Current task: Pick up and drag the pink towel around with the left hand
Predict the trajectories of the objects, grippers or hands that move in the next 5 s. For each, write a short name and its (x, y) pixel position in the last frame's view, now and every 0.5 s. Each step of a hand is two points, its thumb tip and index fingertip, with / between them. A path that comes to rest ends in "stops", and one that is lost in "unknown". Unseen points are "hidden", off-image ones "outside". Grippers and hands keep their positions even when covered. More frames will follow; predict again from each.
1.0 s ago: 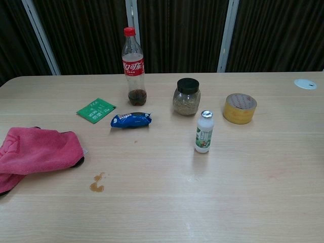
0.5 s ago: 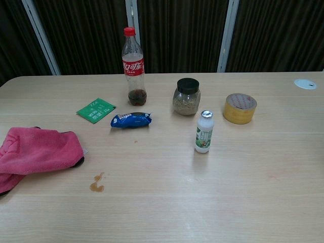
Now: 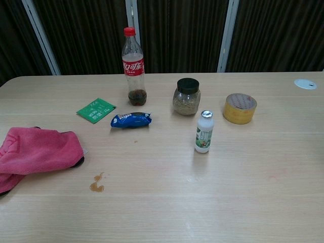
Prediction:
pink towel: (34, 154) (34, 154) (34, 154) (36, 154) (38, 153) (50, 147) (90, 154) (124, 177) (111, 179) (66, 163) (83, 169)
left robot hand: outside outside (3, 173)/(24, 119) (13, 165)/(33, 124) (14, 156)/(15, 140) (33, 143)/(24, 134) (75, 149)/(65, 140) (114, 174)/(104, 164) (94, 187)/(83, 180) (49, 164)/(37, 157) (69, 169)/(57, 163)

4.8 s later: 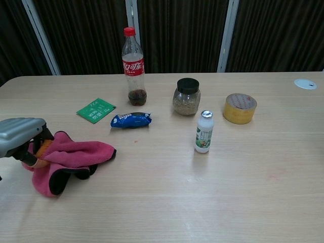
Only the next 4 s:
pink towel: (64, 162) (111, 178) (119, 179) (74, 153) (44, 124) (43, 131) (35, 143) (31, 153) (30, 156)
left robot hand: (50, 162)/(37, 156) (98, 179)/(87, 172) (102, 179)/(91, 171) (58, 149)/(46, 142) (31, 118)/(19, 111) (29, 124)/(18, 117) (10, 126)/(18, 85) outside outside

